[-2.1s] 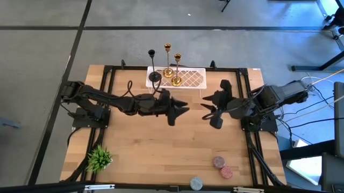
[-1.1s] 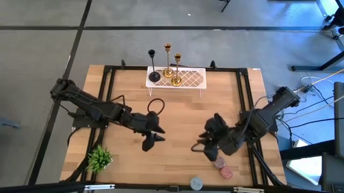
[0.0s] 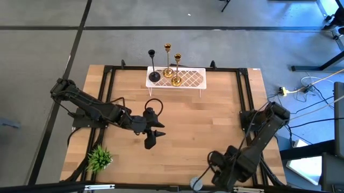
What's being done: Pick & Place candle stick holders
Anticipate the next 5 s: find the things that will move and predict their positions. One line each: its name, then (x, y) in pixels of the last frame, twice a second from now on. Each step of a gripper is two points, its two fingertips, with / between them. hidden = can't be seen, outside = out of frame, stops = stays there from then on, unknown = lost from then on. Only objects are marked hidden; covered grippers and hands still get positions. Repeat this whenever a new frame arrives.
blue round candle tin: (196, 184) (196, 184) (196, 184) (196, 184) (196, 184) hidden hidden hidden (195, 169) stops
robot's left gripper: (164, 127)/(165, 134) (164, 129)/(165, 136) (162, 137)/(163, 143) (166, 147)/(167, 153) (165, 148)/(167, 155) (165, 148)/(167, 154) (165, 148)/(167, 154) (166, 147)/(167, 153) (166, 146)/(168, 152) (166, 146)/(168, 152) (165, 142)/(167, 149)
robot's right gripper: (218, 172)/(223, 163) outside/(212, 184) outside outside outside (196, 192)/(196, 192) (197, 192)/(197, 192) (197, 186)/(197, 186) (193, 177)/(193, 177) (189, 187)/(189, 187) (199, 184)/(199, 184)

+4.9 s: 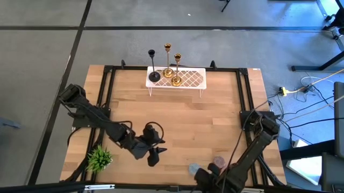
robot's right gripper: (198, 185)/(198, 185) (194, 176)/(196, 173) (194, 176)/(197, 165) (192, 176)/(196, 165) (192, 175)/(196, 164) (192, 176)/(197, 162) (192, 174)/(198, 162) (189, 170)/(196, 159) (188, 172)/(195, 160) (189, 171)/(196, 162) (191, 166)/(197, 157)

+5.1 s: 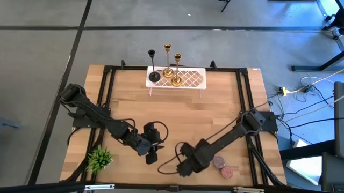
blue round candle tin: hidden hidden hidden hidden (206, 85) (200, 77) (198, 74) (196, 73) (195, 71) stops
robot's left gripper: (163, 142)/(164, 147) (160, 139)/(161, 143) (148, 120)/(150, 123) (151, 103)/(154, 106) (159, 87)/(162, 89) (155, 86)/(158, 87) stops
robot's right gripper: (190, 161)/(197, 152) (183, 148)/(188, 136) (187, 146)/(191, 134) (197, 126)/(201, 115) (205, 96)/(206, 85) (196, 79)/(200, 71) (190, 75)/(193, 67) (190, 76)/(194, 69) (190, 77)/(195, 70) stops

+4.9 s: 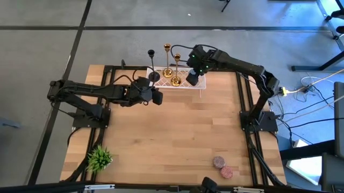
robot's right gripper: (189, 79)/(194, 72) (188, 80)/(194, 72) (186, 75)/(192, 67) (194, 72)/(200, 63) (192, 73)/(198, 64) (193, 69)/(199, 59) (209, 69)/(217, 61) (211, 73)/(212, 72) (205, 75)/(205, 75) (204, 71)/(204, 71) (203, 74)/(203, 74)

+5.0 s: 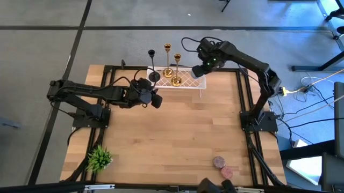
blue round candle tin: (196, 73) (192, 73) (189, 73) (185, 73) (185, 73) (184, 73) (183, 73) stops
robot's left gripper: (155, 87)/(158, 89) (154, 87)/(157, 89) (154, 86)/(157, 88) (154, 87)/(157, 89) (154, 87)/(157, 89) (154, 87)/(157, 89) (154, 87)/(157, 89) (153, 88)/(157, 90) (153, 87)/(156, 89) (154, 89)/(157, 92) (159, 95)/(162, 97)
robot's right gripper: (203, 74)/(203, 74) (199, 73)/(199, 73) (196, 74)/(196, 74) (193, 74)/(193, 74) (191, 73)/(191, 73) (191, 74)/(191, 74) (190, 74)/(190, 74) (188, 73)/(188, 73) (195, 65)/(195, 65) (205, 77)/(205, 77) (218, 102)/(218, 102)

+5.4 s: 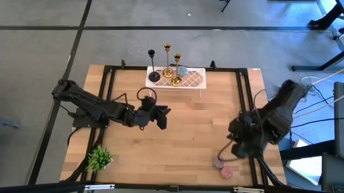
robot's left gripper: (168, 106)/(170, 108) (178, 119)/(180, 121) (178, 130)/(179, 133) (172, 145)/(174, 149) (169, 149)/(170, 153) (169, 150)/(170, 154) (169, 149)/(170, 153) stops
robot's right gripper: (228, 136)/(228, 136) (235, 151)/(235, 151) (235, 170)/(235, 170) (228, 182)/(230, 179) (218, 168)/(226, 161) (213, 165)/(224, 159) (214, 166)/(225, 160) (214, 166)/(225, 161) (212, 162)/(222, 157) (209, 159)/(218, 154) (205, 157)/(214, 153)

